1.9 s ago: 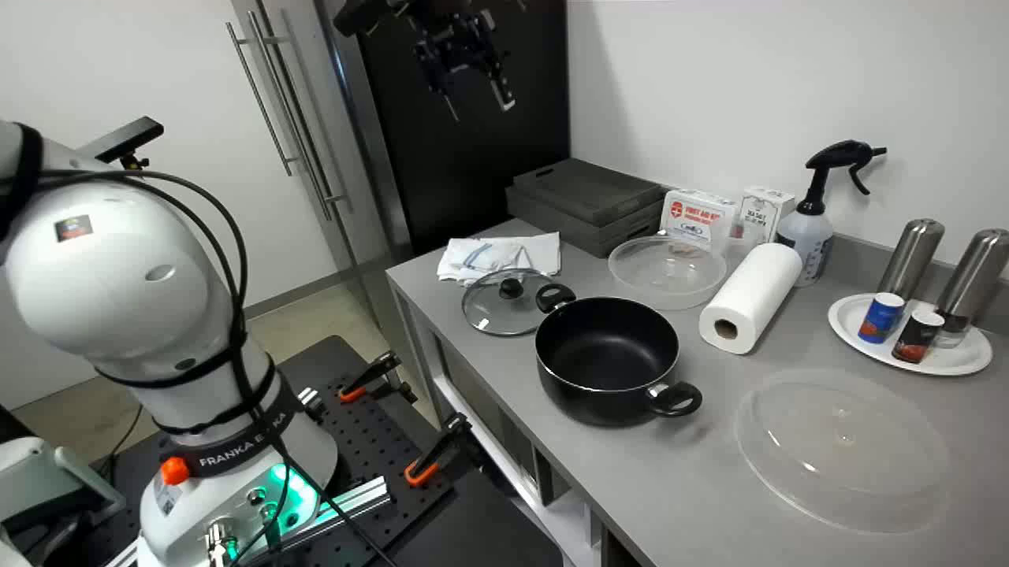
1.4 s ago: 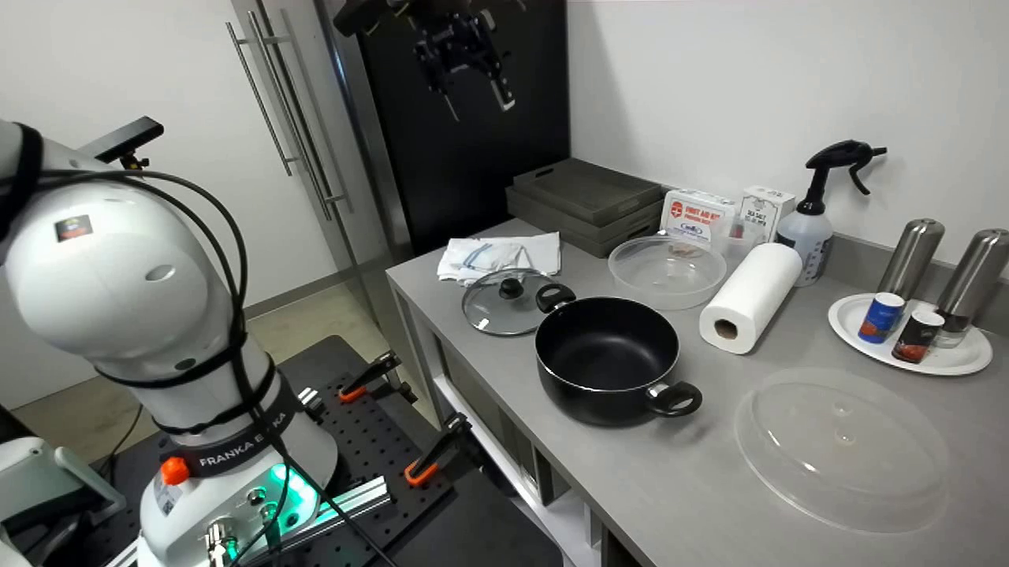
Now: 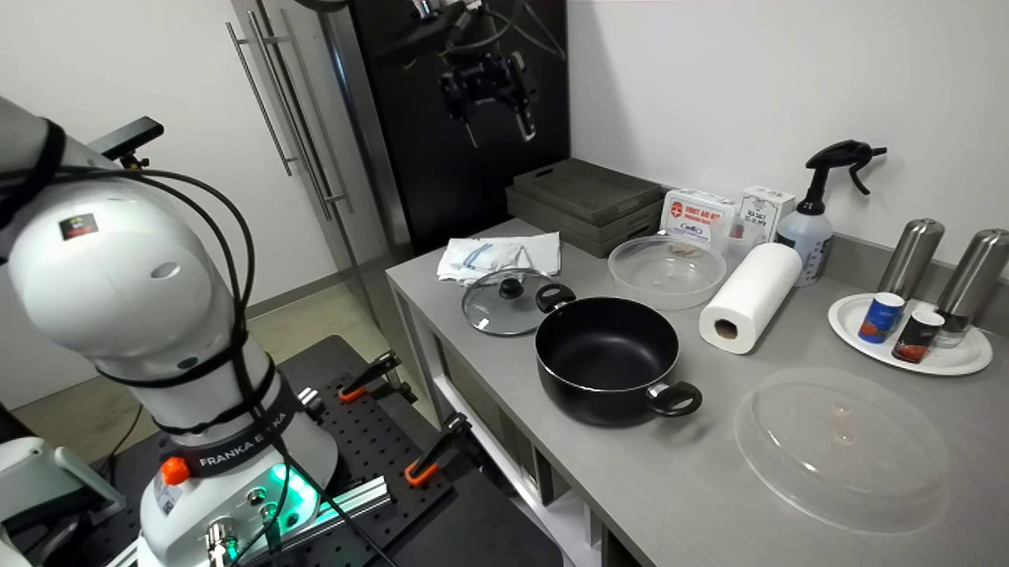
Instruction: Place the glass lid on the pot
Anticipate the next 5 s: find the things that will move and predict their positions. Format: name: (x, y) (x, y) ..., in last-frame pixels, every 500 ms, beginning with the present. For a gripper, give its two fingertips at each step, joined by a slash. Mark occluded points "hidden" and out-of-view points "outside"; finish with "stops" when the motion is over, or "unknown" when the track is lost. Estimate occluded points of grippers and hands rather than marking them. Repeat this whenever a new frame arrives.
gripper: (531, 136)/(486, 144) (542, 157)/(496, 163) (544, 176)/(500, 181) (547, 198)/(505, 201) (557, 216)/(517, 218) (558, 236)/(519, 238) (546, 253)/(508, 254) (536, 264)/(499, 264) (528, 279)/(492, 278) (526, 286)/(491, 285) (524, 287)/(500, 287)

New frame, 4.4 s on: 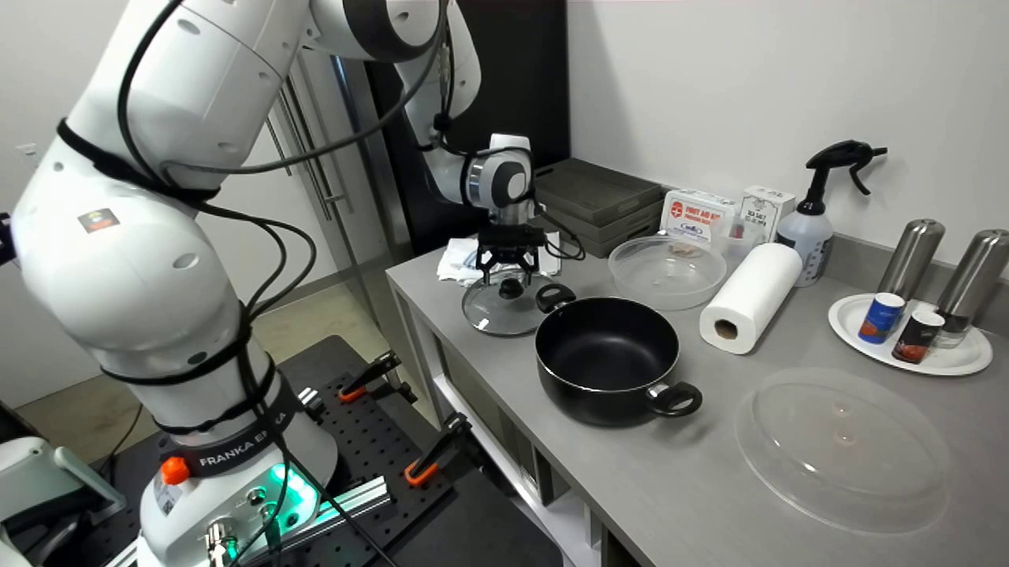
glass lid with black knob: (509, 301) (511, 301) (512, 301) (514, 301) (514, 283) (514, 261) (523, 245) (538, 238) (560, 243) (586, 256) (597, 274)
gripper: (526, 286)/(490, 285) (525, 287)/(496, 287) (525, 285)/(507, 284) (527, 284)/(509, 284) (524, 272)/(505, 272) (523, 246)/(504, 247) (528, 228)/(510, 231) (545, 220)/(525, 222) (567, 226)/(547, 226) (599, 240)/(578, 237) (620, 258)/(599, 251)

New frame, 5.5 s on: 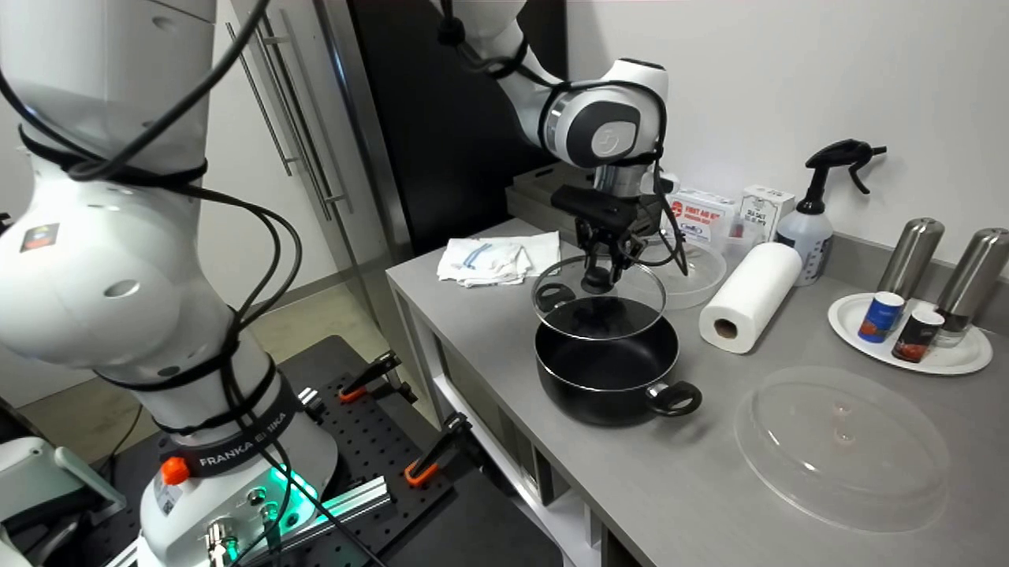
glass lid with black knob: (599, 296) (597, 317) (609, 321) (608, 327) (606, 332) stops
gripper: (613, 283)/(593, 273) (611, 302)/(592, 292) (623, 308)/(603, 296) (624, 315)/(604, 302) (621, 323)/(602, 310) stops

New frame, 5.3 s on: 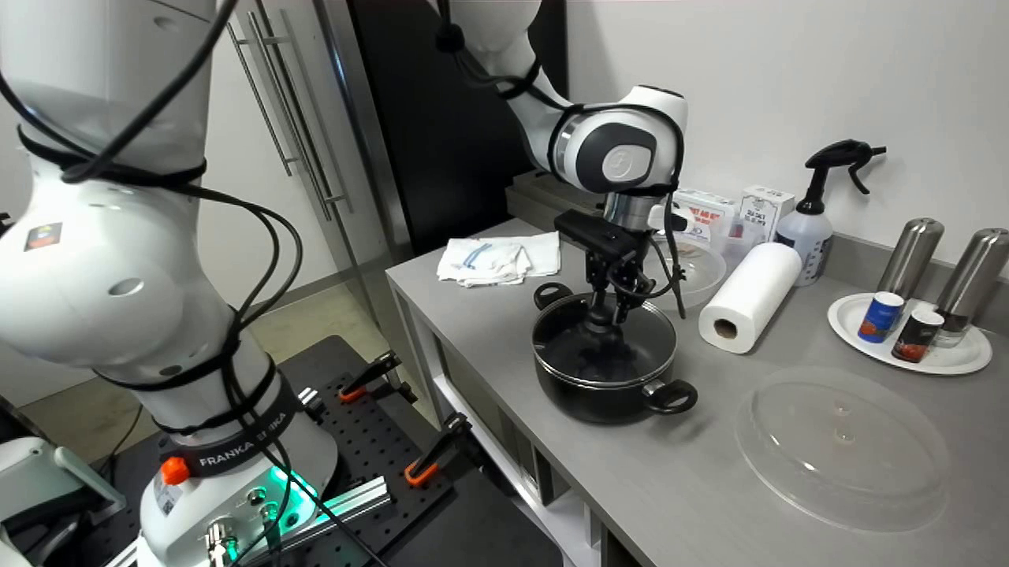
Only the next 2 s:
gripper: (618, 324)/(599, 311) (622, 324)/(598, 307) (632, 321)/(596, 297) (633, 319)/(597, 296) (636, 307)/(599, 284)

